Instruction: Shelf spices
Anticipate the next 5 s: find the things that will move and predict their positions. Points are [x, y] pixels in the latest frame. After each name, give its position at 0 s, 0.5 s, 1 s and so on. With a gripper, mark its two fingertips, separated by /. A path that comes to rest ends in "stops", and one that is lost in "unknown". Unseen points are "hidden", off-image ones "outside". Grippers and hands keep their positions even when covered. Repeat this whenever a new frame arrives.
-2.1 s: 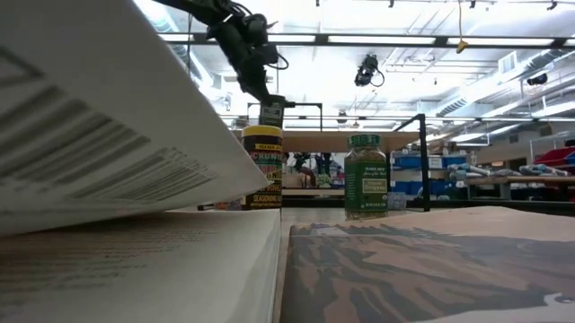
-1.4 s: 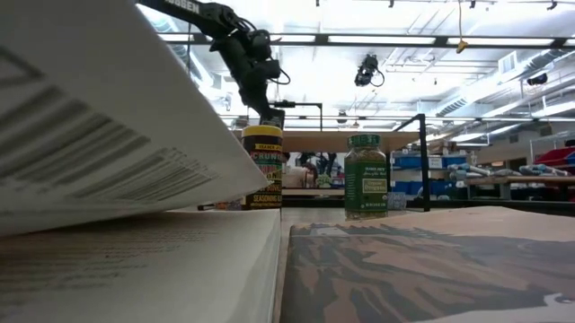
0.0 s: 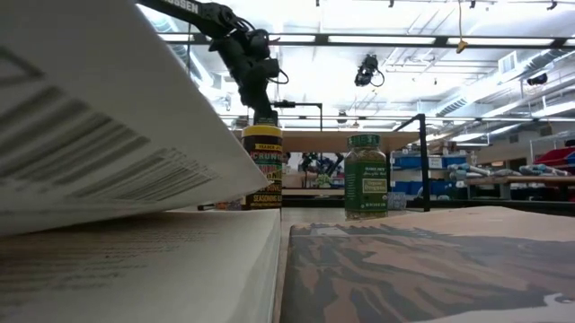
robot's left gripper: [269, 116]/[271, 113] [273, 114]/[275, 110] [277, 111]/[279, 109] [276, 113]/[277, 110] [276, 112]/[278, 110] [278, 111]/[280, 108] [289, 93]/[292, 90] [322, 74]/[323, 67] [400, 64]/[408, 52] outside outside

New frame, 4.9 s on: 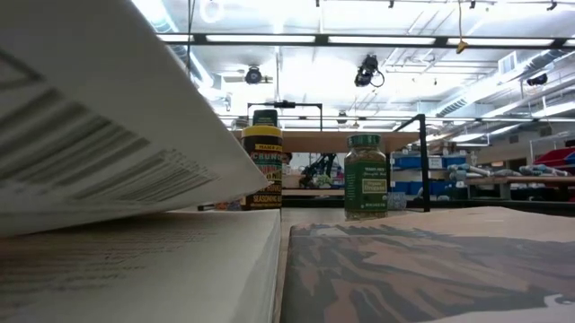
red spice tin: [236, 188] [236, 188] [236, 188] [236, 188] [236, 188] [236, 188] [236, 188] [236, 188] [239, 185] [258, 153] [280, 112]
robot's left gripper: outside outside [249, 29]/[257, 23] outside [225, 75]/[227, 72] [237, 136]/[238, 140] [240, 150]/[238, 150] [247, 163]/[246, 165] [253, 172]/[252, 175] [262, 138]/[263, 139] [289, 73]/[292, 73]
robot's right gripper: outside outside outside [299, 4]/[305, 22] [292, 5]/[301, 21] outside outside outside outside outside outside

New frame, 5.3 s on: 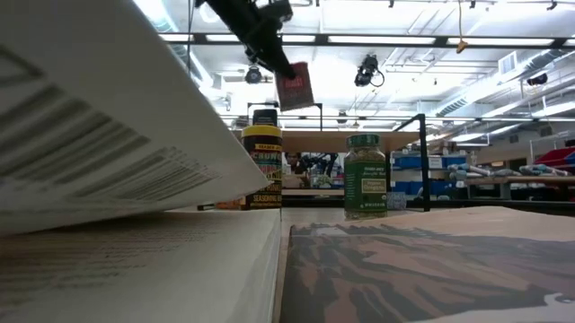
red spice tin: [294, 87] [302, 107] [301, 115] [298, 120] stops
robot's left gripper: [290, 77]/[293, 76] [302, 93]/[306, 92] [294, 110]/[298, 109] [295, 110]/[298, 109] [296, 115]/[299, 114] [301, 114]/[304, 112] [300, 113]/[305, 111] [307, 94]/[312, 89] [303, 102]/[305, 101] [300, 105]/[301, 105] [301, 101]/[302, 100]

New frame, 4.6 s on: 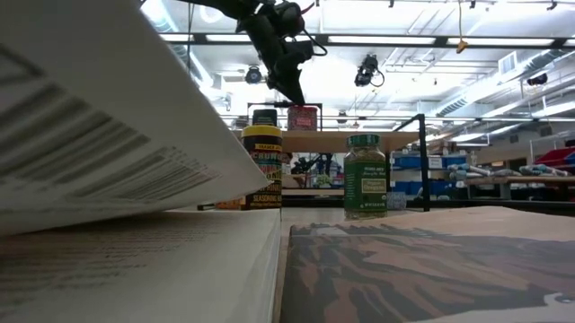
robot's left gripper: [300, 105]/[301, 105] [299, 102]/[299, 102] [290, 105]/[290, 105] [290, 105]/[290, 105] [288, 106]/[288, 106] [294, 104]/[294, 104] [305, 118]/[305, 118] [308, 128]/[308, 128] [309, 126]/[309, 127] [305, 128]/[305, 128] [326, 105]/[326, 105]

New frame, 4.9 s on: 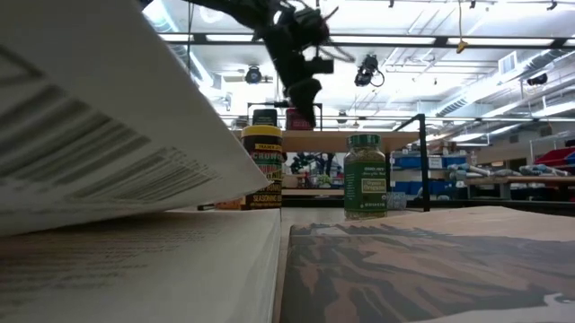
green oregano jar: [366, 178] [366, 178] [366, 178] [366, 178] [366, 178] [366, 178] [366, 178] [364, 178] [362, 178] [357, 159] [348, 111]
robot's left gripper: [314, 121]/[314, 121] [314, 16]/[314, 16] [254, 19]/[254, 19] [234, 55]/[234, 55] [208, 74]/[208, 74] [204, 55]/[204, 55] [204, 58]/[204, 58] [205, 63]/[205, 63] [205, 64]/[205, 64] stops
robot's right gripper: outside outside outside outside outside/[347, 18] [359, 108]/[387, 115] [358, 126]/[386, 130] [339, 137]/[367, 142] [340, 147]/[367, 152] [344, 148]/[364, 152] [338, 82]/[357, 93]

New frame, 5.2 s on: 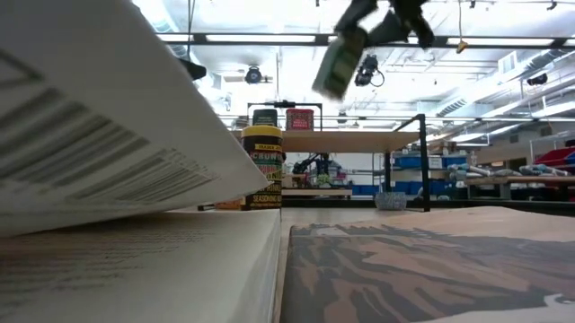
green oregano jar: [340, 63] [339, 61] [339, 72] [339, 92] [339, 104] [338, 104] [336, 108] [331, 118] stops
robot's left gripper: [206, 70]/[206, 69] [206, 81]/[206, 81] [207, 93]/[207, 92] [209, 87]/[209, 87] stops
robot's right gripper: [337, 32]/[354, 46] [342, 25]/[357, 34] [327, 52]/[342, 58] [330, 78]/[345, 82] [331, 85]/[346, 89] [330, 85]/[345, 89] [328, 95]/[343, 99] [321, 104]/[336, 108] [315, 103]/[338, 109] [320, 74]/[341, 80] [309, 26]/[331, 39]

